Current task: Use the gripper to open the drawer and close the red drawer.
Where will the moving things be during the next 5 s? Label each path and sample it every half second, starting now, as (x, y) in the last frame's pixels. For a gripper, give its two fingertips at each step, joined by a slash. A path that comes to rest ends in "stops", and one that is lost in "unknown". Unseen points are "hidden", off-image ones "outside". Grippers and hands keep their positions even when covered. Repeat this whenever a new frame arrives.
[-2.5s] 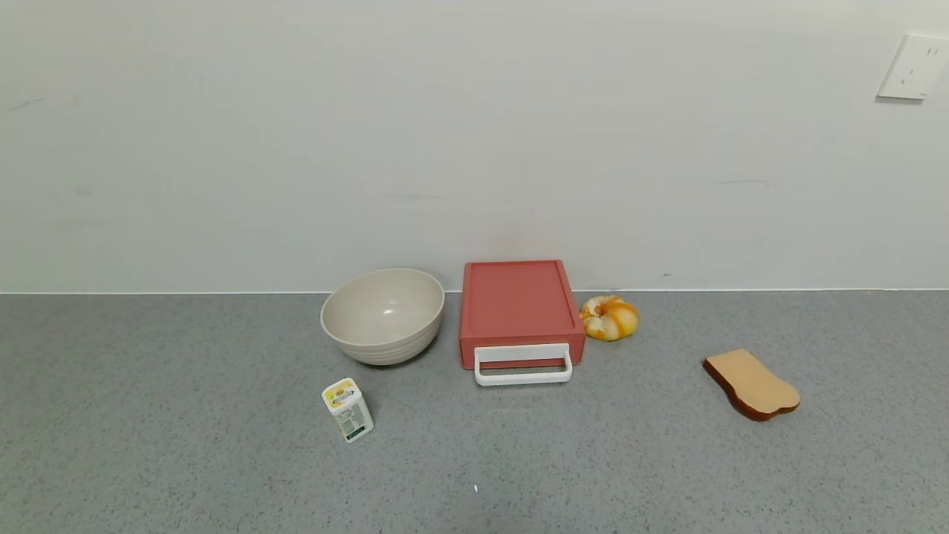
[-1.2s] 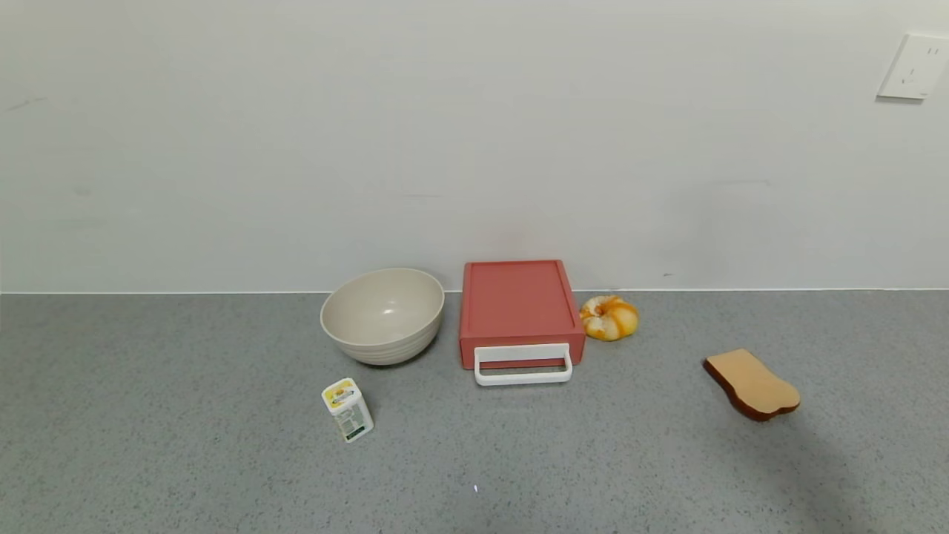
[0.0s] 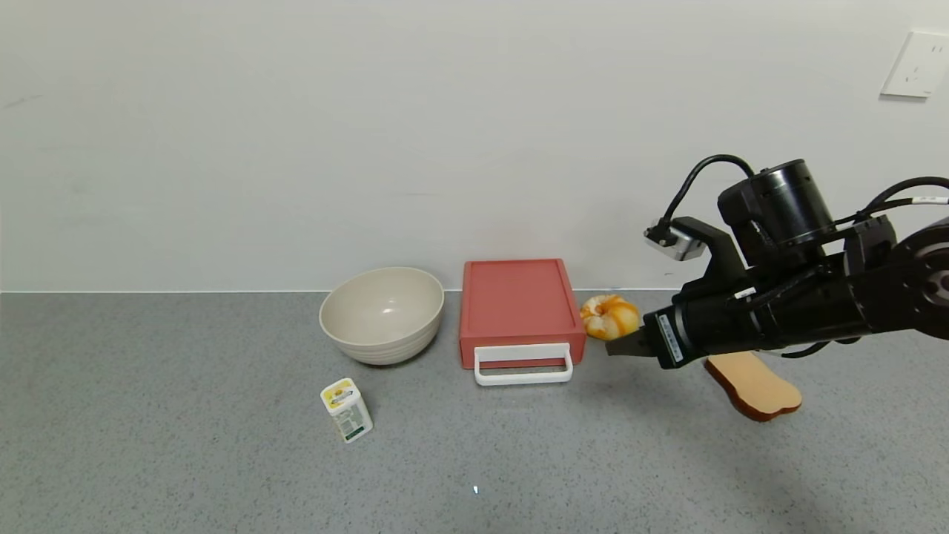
robot's right gripper: (609, 348)/(643, 335) (598, 359)/(602, 357) (554, 356)/(558, 355) (514, 370)/(517, 368) (511, 348)/(514, 346) (490, 362)/(492, 360) (492, 364)/(495, 363) (502, 368)/(505, 366) (496, 363)/(499, 362) (493, 369)/(497, 368) (495, 380)/(499, 379)

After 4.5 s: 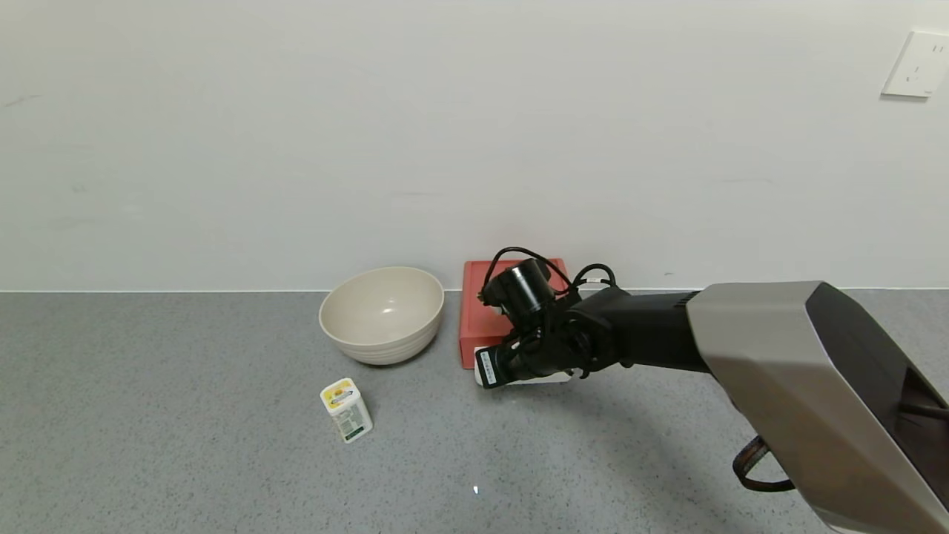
red drawer with white handle: (520, 322) (522, 327) (522, 338) (525, 354) (527, 371) (529, 386) (530, 401) (532, 407) stops
robot's right gripper: (493, 369)/(497, 369) (496, 381)/(499, 380) (499, 400)/(503, 399) (500, 423)/(503, 422) (506, 447)/(509, 446) (503, 459)/(507, 458) (501, 479)/(505, 478) (503, 493)/(507, 492) (509, 479)/(513, 477) (559, 395)/(563, 393) (636, 337)/(638, 336)

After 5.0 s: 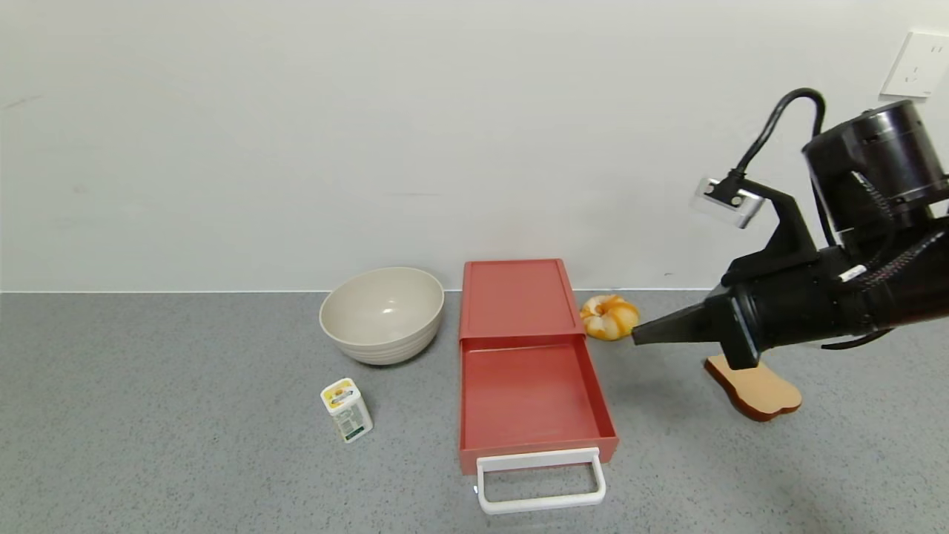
robot's right gripper: (636, 337)/(638, 336) (680, 329)/(682, 328) (680, 335)/(682, 334) (670, 377)/(672, 376) (616, 439)/(620, 438) (584, 479)/(588, 477) (573, 482)/(577, 480) (566, 476)/(570, 474) (560, 475)/(564, 474) (548, 461)/(552, 460) (539, 444)/(543, 443)

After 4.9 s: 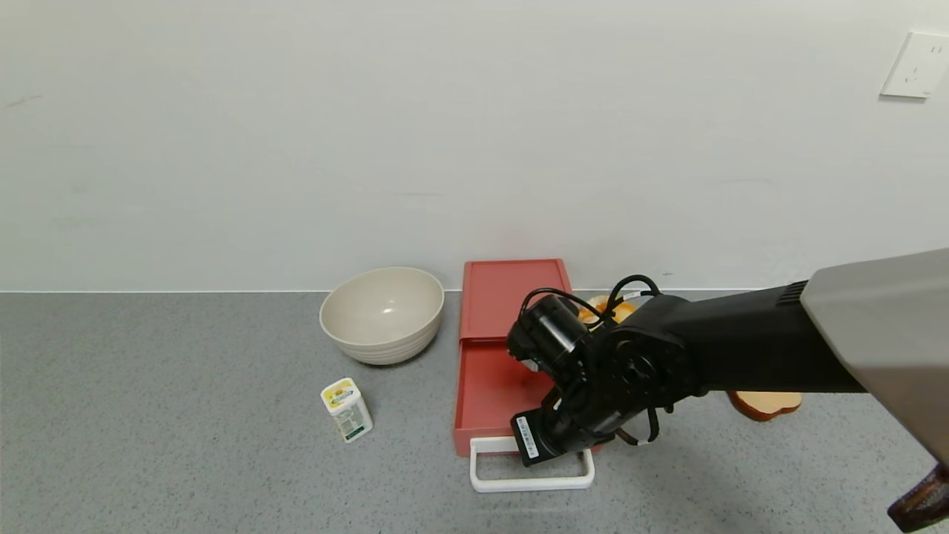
red drawer with white handle: (528, 400) (524, 378) (523, 359) (522, 340) (521, 329) stops
robot's right gripper: (539, 448)/(543, 447) (532, 422)/(536, 421) (525, 397)/(529, 396) (520, 375)/(523, 374) (516, 363)/(519, 362) (516, 356)/(519, 355) (516, 356)/(519, 355) (525, 325)/(529, 324) (574, 316)/(577, 314) (618, 333)/(623, 329) (633, 352)/(663, 326)

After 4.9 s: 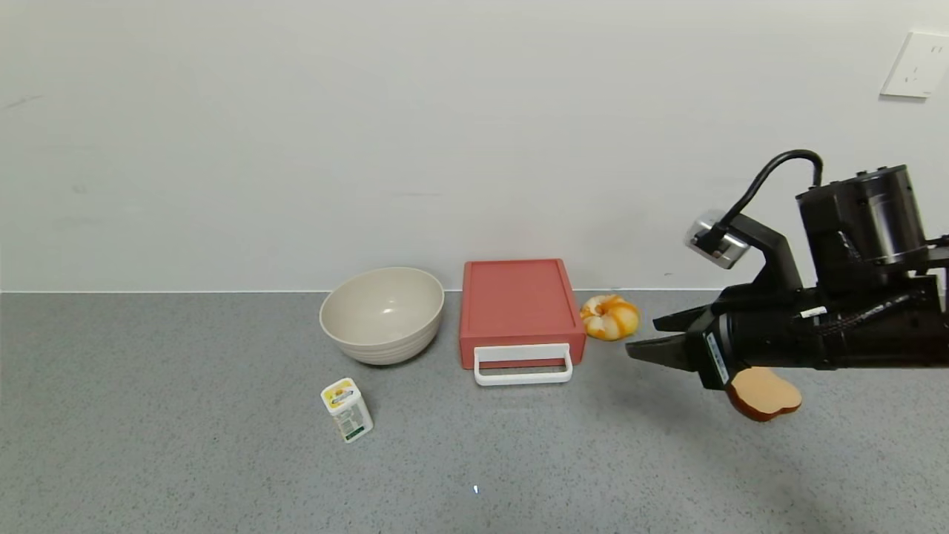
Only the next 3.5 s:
robot's right gripper: (630, 349)/(658, 326) (690, 349)/(727, 315) (798, 335)/(850, 314) outside outside outside outside outside

